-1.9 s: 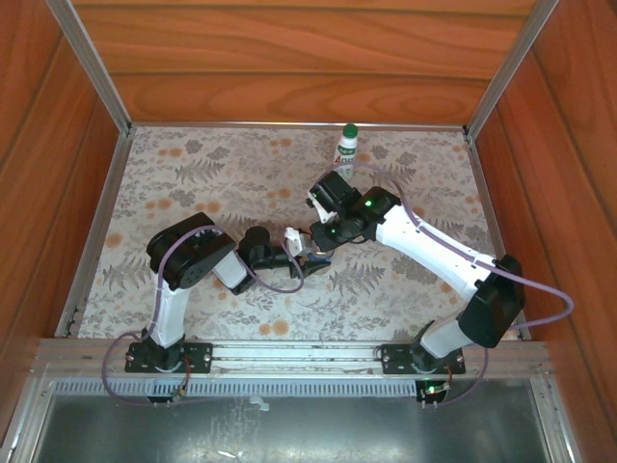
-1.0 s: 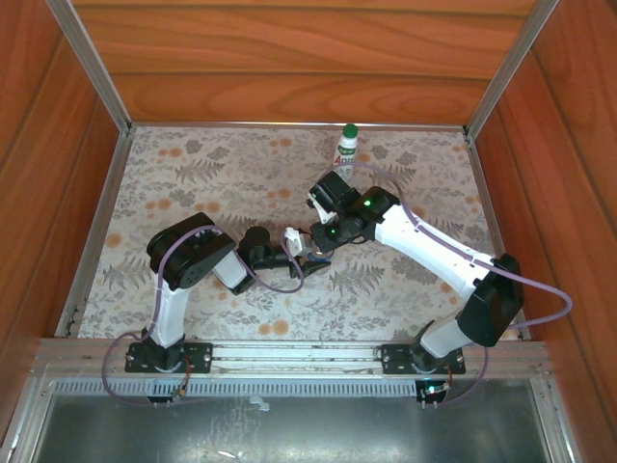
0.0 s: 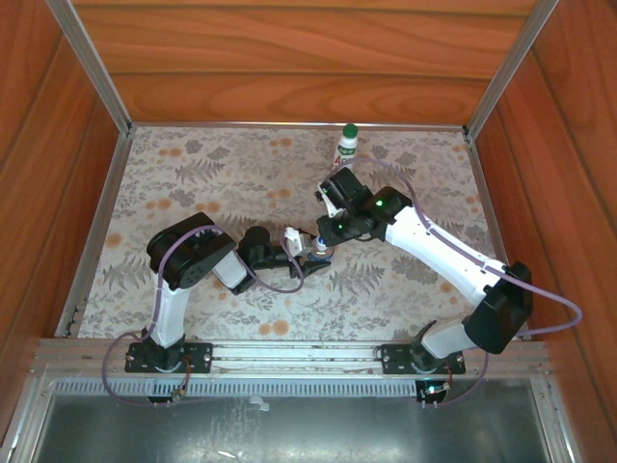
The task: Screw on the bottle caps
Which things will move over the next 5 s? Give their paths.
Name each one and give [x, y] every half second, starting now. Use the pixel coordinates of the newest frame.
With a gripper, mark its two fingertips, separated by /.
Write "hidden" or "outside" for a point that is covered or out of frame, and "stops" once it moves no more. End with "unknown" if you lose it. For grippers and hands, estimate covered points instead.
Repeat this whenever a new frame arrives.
robot's right gripper: [322, 234]/[331, 231] [320, 237]/[326, 235] [324, 247]/[330, 245] [319, 234]/[350, 228] [321, 235]/[338, 233] [320, 235]/[325, 235] [326, 248]/[330, 247] [320, 234]/[326, 234] [327, 253]/[332, 253] [323, 235]/[327, 235] [326, 247]/[330, 247]

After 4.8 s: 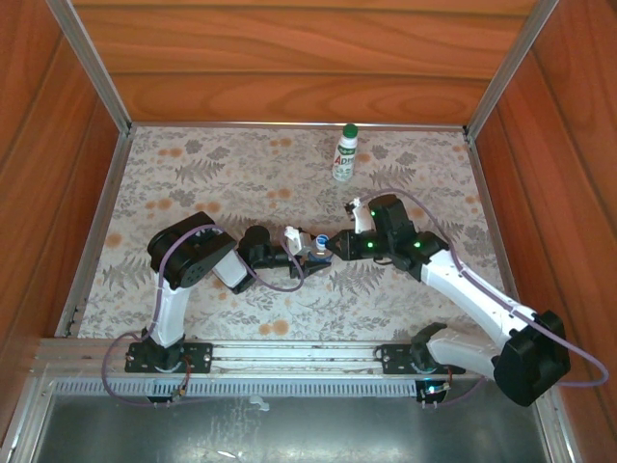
small clear bottle with blue label: [320, 251] [320, 251] [320, 251] [315, 245] [309, 249] [305, 251] [303, 251] [300, 237] [299, 238] [297, 245] [295, 250]
blue and white bottle cap: [322, 239] [322, 240] [322, 240] [318, 237] [315, 243] [312, 246] [311, 246] hidden hidden [306, 243] hidden
robot's left gripper: [326, 242]/[330, 263] [326, 242]/[330, 263] [326, 243]/[330, 263] [321, 236]/[326, 258] [315, 237]/[318, 260] [313, 240]/[316, 264] [313, 240]/[316, 264] [307, 222]/[314, 244] [302, 213]/[310, 235] [301, 230]/[307, 253] [302, 237]/[306, 260]
robot's right gripper: [325, 246]/[328, 246] [322, 228]/[329, 227] [327, 247]/[329, 247] [331, 241]/[348, 231] [323, 264]/[330, 233] [317, 255]/[320, 232] [311, 253]/[312, 241] [306, 237]/[312, 227] [305, 224]/[316, 222] [309, 238]/[326, 219] [313, 270]/[312, 247]

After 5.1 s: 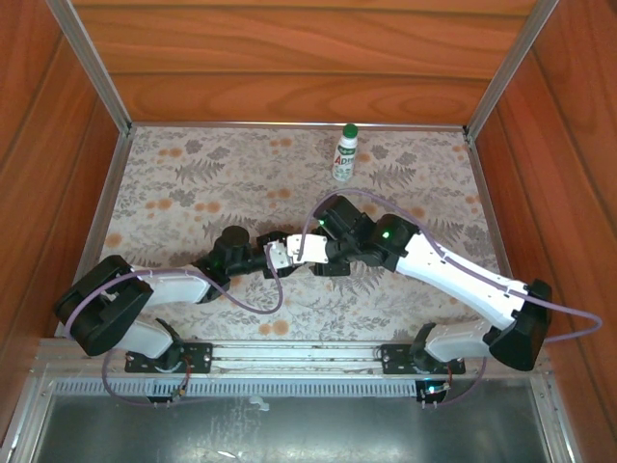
small clear bottle with blue label: [295, 251] [295, 253] [295, 248] [298, 236] [298, 239] [298, 248] [296, 250] [296, 249] stops
robot's left gripper: [301, 238]/[306, 262] [302, 241]/[306, 265] [302, 234]/[307, 257] [300, 218]/[307, 241] [300, 223]/[307, 245] [302, 237]/[306, 261] [303, 239]/[307, 263] [303, 241]/[307, 265] [300, 226]/[306, 249] [298, 231]/[304, 253] [302, 232]/[306, 256]
robot's right gripper: [311, 269]/[310, 247] [305, 261]/[304, 246] [305, 252]/[307, 240] [304, 232]/[314, 229] [300, 230]/[326, 224] [318, 261]/[326, 234] [308, 266]/[308, 243] [305, 258]/[304, 246] [302, 241]/[307, 231] [298, 239]/[308, 237] [305, 230]/[326, 211]

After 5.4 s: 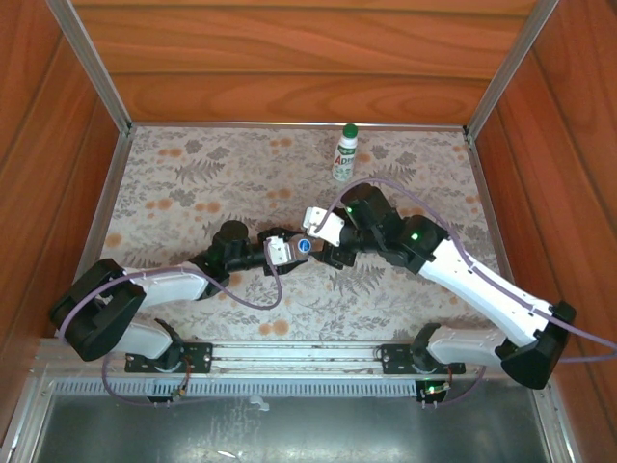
small clear bottle with blue label: [295, 248] [295, 248] [296, 249] [296, 249] [296, 248] [297, 248] [298, 247] [301, 244] [319, 226] [345, 196] [372, 167]
blue and white bottle cap: [304, 246] [304, 246] [304, 245] [304, 244] [304, 243] [303, 241] [301, 238] [304, 233] hidden hidden hidden
robot's left gripper: [303, 236]/[307, 260] [303, 237]/[307, 261] [302, 238]/[306, 262] [303, 239]/[307, 262] [302, 239]/[306, 262] [301, 236]/[305, 260] [305, 236]/[309, 260] [305, 234]/[309, 262] [301, 224]/[310, 260] [302, 208]/[320, 237] [301, 207]/[321, 234]
robot's right gripper: [310, 255]/[318, 225] [304, 256]/[306, 238] [303, 255]/[304, 243] [300, 253]/[305, 242] [299, 249]/[306, 242] [311, 259]/[322, 240] [298, 249]/[306, 236] [293, 242]/[300, 232] [325, 223]/[335, 217] [377, 174]/[387, 173] [376, 152]/[386, 152]

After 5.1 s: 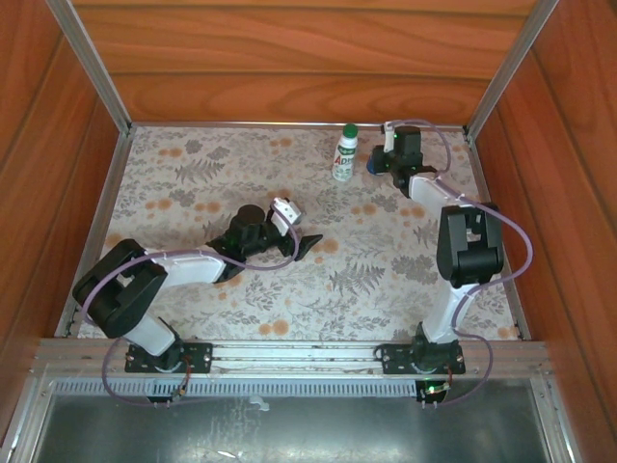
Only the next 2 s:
robot's left gripper: [302, 209]/[322, 237] [281, 200]/[303, 224] [204, 182]/[239, 195] [159, 209]/[194, 209] [155, 206]/[189, 203]
robot's right gripper: [376, 151]/[386, 150] [370, 146]/[399, 142] [379, 202]/[412, 198] [387, 214]/[419, 213] [394, 199]/[426, 200]

